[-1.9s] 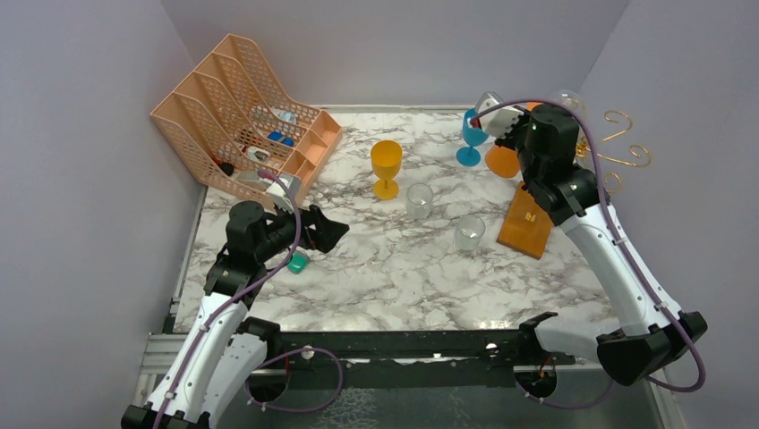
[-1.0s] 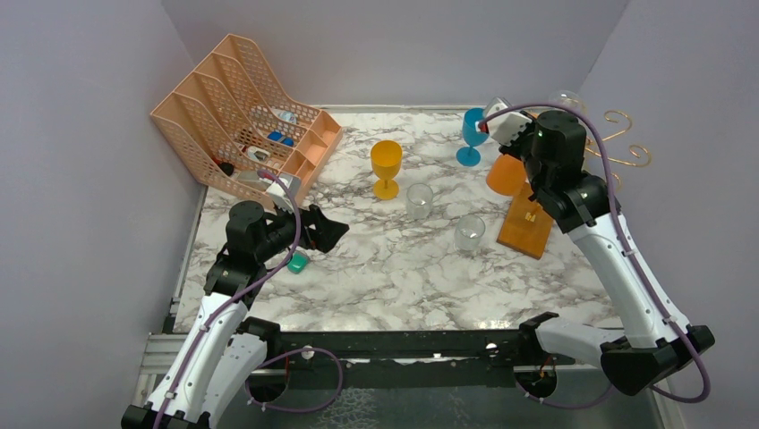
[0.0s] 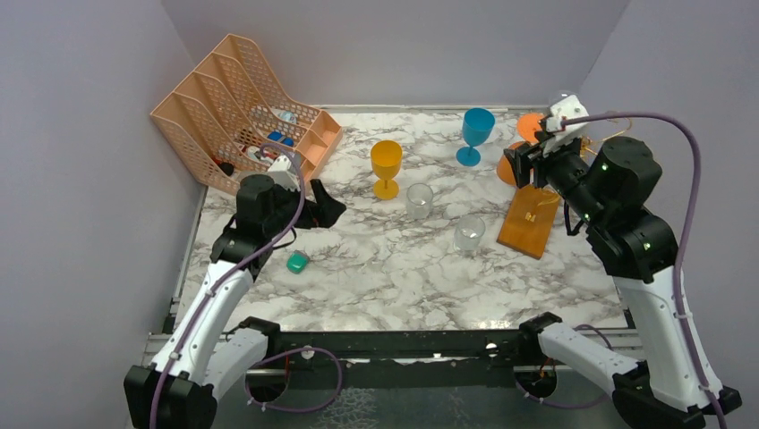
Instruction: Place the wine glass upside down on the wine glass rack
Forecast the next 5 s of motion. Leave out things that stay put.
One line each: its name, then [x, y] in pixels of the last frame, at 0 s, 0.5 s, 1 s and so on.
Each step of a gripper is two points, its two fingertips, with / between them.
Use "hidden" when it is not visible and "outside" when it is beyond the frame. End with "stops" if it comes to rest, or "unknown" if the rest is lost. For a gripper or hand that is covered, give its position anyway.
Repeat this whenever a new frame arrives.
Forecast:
yellow wine glass: [385, 167] [385, 167] [385, 168] [381, 171] [372, 165] [373, 167] [381, 171] [389, 172] [400, 152] [418, 123] [450, 81]
robot's left gripper: [319, 204]/[345, 205] [341, 162]/[362, 161] [364, 153]/[380, 152] [367, 159]/[368, 159] [354, 153]/[354, 153] [351, 161]/[351, 161] [358, 166]/[358, 166] [361, 162]/[361, 162] [356, 164]/[364, 168] [338, 170]/[363, 180] [327, 187]/[357, 197]
robot's right gripper: [506, 148]/[533, 132] [478, 179]/[498, 168] [478, 186]/[498, 175] [476, 190]/[495, 179] [473, 189]/[491, 181] [468, 184]/[481, 181] [445, 183]/[453, 184] [422, 189]/[426, 189] [433, 172]/[433, 172] [468, 117]/[468, 117] [505, 60]/[505, 60]

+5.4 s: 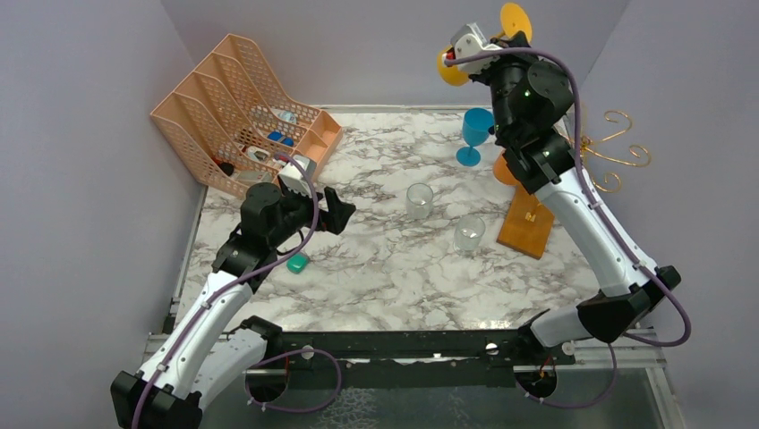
yellow wine glass: [477, 51] [555, 38] [603, 38] [601, 52] [596, 71] [593, 87] [591, 104] [588, 115] [585, 121] [580, 130] [583, 135]
robot's left gripper: [325, 194]/[355, 206] [327, 195]/[357, 207] [332, 199]/[362, 212] [334, 201]/[363, 215] [338, 205]/[367, 222] [338, 206]/[367, 224] stops
robot's right gripper: [519, 32]/[519, 32] [594, 5]/[594, 5] [643, 17]/[643, 17] [638, 35]/[638, 35] [630, 56]/[630, 56] [633, 70]/[633, 70] [626, 91]/[626, 91] [622, 98]/[622, 98] [617, 100]/[617, 100] [614, 110]/[614, 110] [619, 116]/[619, 116]

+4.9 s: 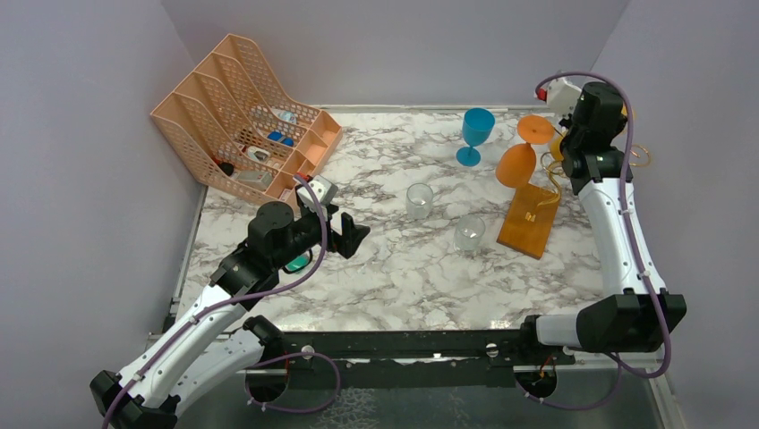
yellow wine glass: [582, 134] [587, 137] [591, 140] [595, 140] [600, 135] [602, 134] [602, 133] [601, 132] [596, 136] [591, 141] [591, 142]
robot's right gripper: [619, 115]/[619, 115] [623, 119]/[623, 119] [623, 125]/[623, 125] [628, 125]/[628, 125] [635, 116]/[635, 116] [635, 118]/[635, 118] [633, 115]/[633, 115] [633, 108]/[633, 108] [626, 110]/[628, 108] [616, 115]/[621, 111] [611, 115]/[621, 109]

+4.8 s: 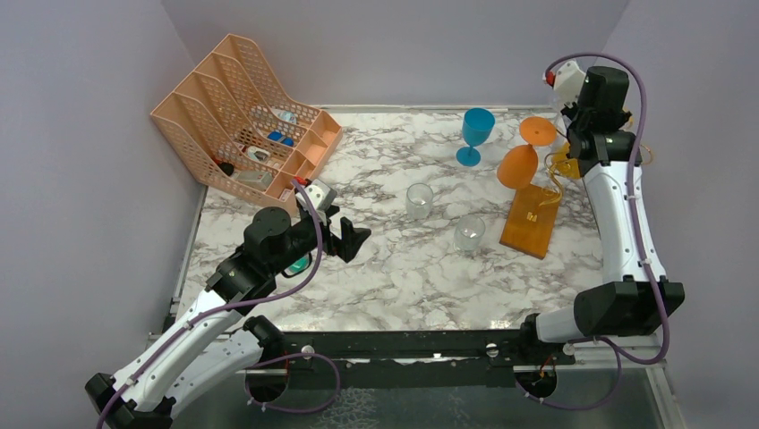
clear wine glass: [419, 200] [419, 200] [419, 200] [419, 200] [419, 200] [419, 200] [417, 199] [411, 192] [405, 185] [410, 182] [415, 182]
robot's left gripper: [341, 208]/[370, 230] [340, 207]/[370, 228] [333, 210]/[366, 225] [349, 194]/[381, 200] [364, 176]/[389, 175] [381, 180]/[405, 181] [400, 192]/[414, 193] [404, 191]/[404, 191] [391, 179]/[391, 179] [395, 171]/[395, 171] [398, 174]/[398, 174]
robot's right gripper: [613, 116]/[619, 112] [605, 99]/[627, 93] [543, 102]/[560, 105] [478, 148]/[489, 148] [472, 200]/[487, 196] [475, 204]/[501, 206] [476, 206]/[502, 212] [472, 208]/[491, 209] [457, 200]/[467, 203] [438, 198]/[447, 201] [434, 195]/[442, 198]

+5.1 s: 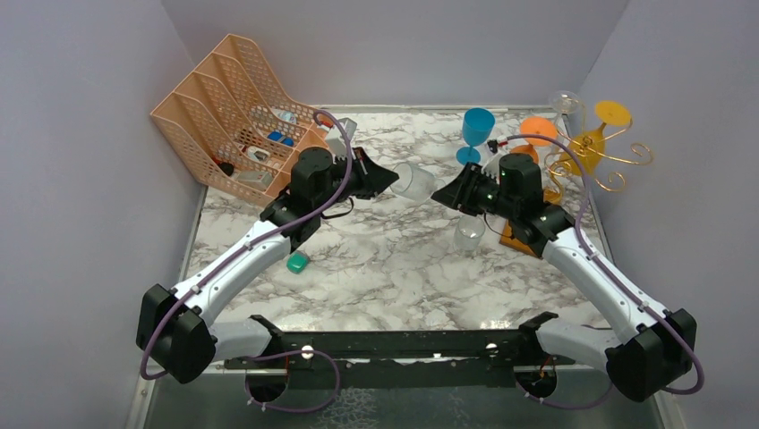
clear wine glass: [416, 182] [422, 179] [435, 170] [460, 166] [495, 165] [523, 187] [543, 202] [548, 201] [551, 200] [550, 197] hidden
robot's left gripper: [398, 175]/[398, 175] [396, 175]/[396, 175] [386, 179]/[399, 180] [356, 185]/[385, 190] [328, 187]/[362, 197] [325, 191]/[359, 202] [325, 193]/[359, 204] [323, 195]/[357, 205] stops
robot's right gripper: [434, 194]/[441, 197] [434, 192]/[435, 192] [455, 173]/[455, 173] [487, 153]/[487, 153] [531, 138]/[531, 138] [566, 160]/[567, 159] [582, 177]/[582, 177] [589, 182]/[589, 181] [588, 174]/[588, 173] stops

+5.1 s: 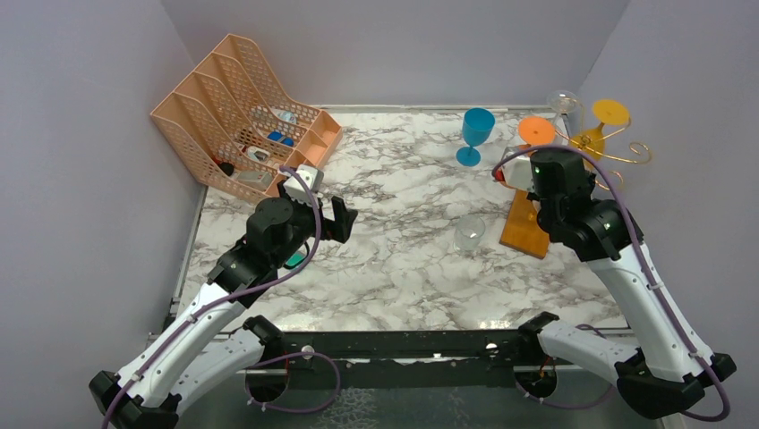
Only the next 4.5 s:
robot's right gripper: [584, 172]/[584, 171] [589, 163]/[589, 162] [589, 156]/[589, 156] [577, 150]/[577, 150] [574, 149]/[574, 149] [572, 149]/[572, 149] [570, 150]/[570, 149] [569, 154]/[569, 154] stops

